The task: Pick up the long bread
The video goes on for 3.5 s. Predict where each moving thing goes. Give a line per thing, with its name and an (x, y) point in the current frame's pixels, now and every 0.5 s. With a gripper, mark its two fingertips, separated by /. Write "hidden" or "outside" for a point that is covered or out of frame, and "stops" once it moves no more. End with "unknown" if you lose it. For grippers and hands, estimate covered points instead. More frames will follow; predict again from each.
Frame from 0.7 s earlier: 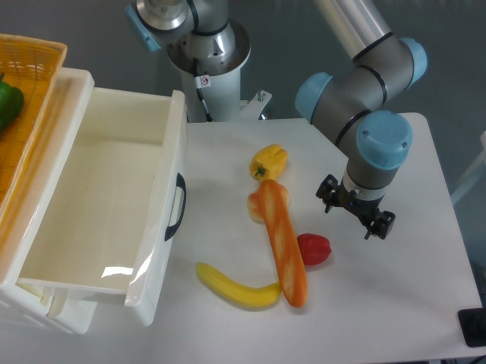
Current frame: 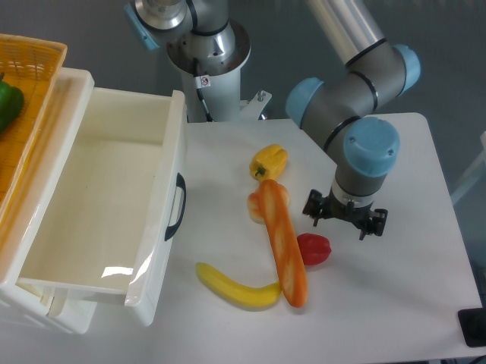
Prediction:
long bread: (283, 243) (283, 243) (283, 243) (283, 243) (282, 242) (309, 225) (337, 208) (358, 194)
gripper: (360, 236)/(319, 222) (345, 244)/(301, 246) (331, 271)/(289, 275) (310, 277)/(283, 279) (296, 278)/(296, 278) (317, 270)/(317, 270) (338, 248)/(338, 248) (355, 223)/(355, 223)

